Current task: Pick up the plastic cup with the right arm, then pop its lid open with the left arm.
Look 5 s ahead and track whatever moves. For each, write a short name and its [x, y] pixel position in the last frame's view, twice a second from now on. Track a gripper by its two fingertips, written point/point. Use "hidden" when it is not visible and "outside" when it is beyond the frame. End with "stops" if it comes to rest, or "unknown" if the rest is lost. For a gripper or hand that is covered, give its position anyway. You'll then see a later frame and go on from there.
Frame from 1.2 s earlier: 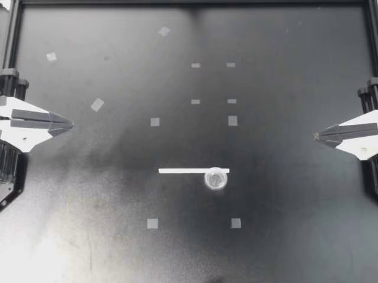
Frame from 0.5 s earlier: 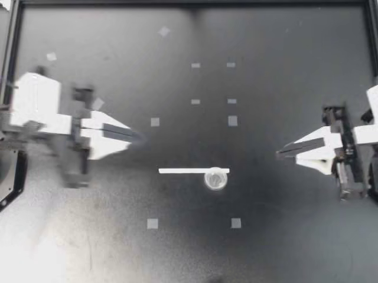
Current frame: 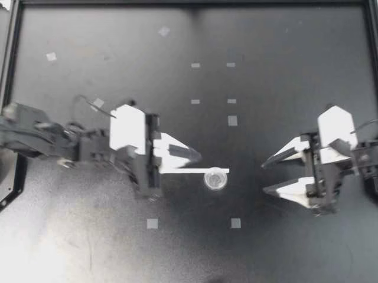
clear plastic cup: [216, 179] [216, 179] [216, 179] [215, 179] [213, 180] [215, 180] [220, 175] [225, 162] [215, 166] [216, 177] [225, 184]
clear plastic lid: [216, 178] [216, 178] [216, 178] [214, 178] [209, 179] [210, 178] [216, 175] [223, 161] [214, 164] [232, 158] [224, 170]
robot's left gripper: [191, 154]/[191, 154] [197, 175]/[197, 175] [204, 179]/[204, 179] [204, 171]/[204, 171] [203, 172]/[203, 172] [203, 171]/[203, 171] [188, 160]/[188, 161] [183, 163]/[182, 172] [193, 173]/[189, 166] [194, 168]/[188, 167] [191, 138]/[185, 158]
robot's right gripper: [270, 193]/[269, 158] [237, 201]/[240, 169] [228, 195]/[232, 163] [224, 194]/[228, 162] [217, 195]/[221, 163] [214, 189]/[217, 168] [222, 184]/[223, 169] [224, 173]/[223, 154] [215, 175]/[214, 156] [215, 184]/[213, 167] [225, 199]/[221, 181]

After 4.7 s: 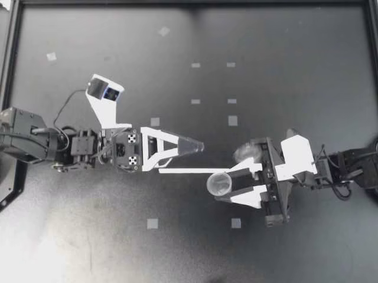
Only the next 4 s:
clear plastic cup: [219, 184] [229, 184] [234, 173] [235, 168] stops
clear plastic lid: [246, 153] [209, 182] stops
robot's left gripper: [194, 145]/[184, 146] [189, 134]/[187, 170] [186, 124]/[184, 172] stops
robot's right gripper: [222, 194]/[219, 177] [229, 196]/[225, 176] [235, 185]/[232, 164] [234, 179]/[231, 159] stops

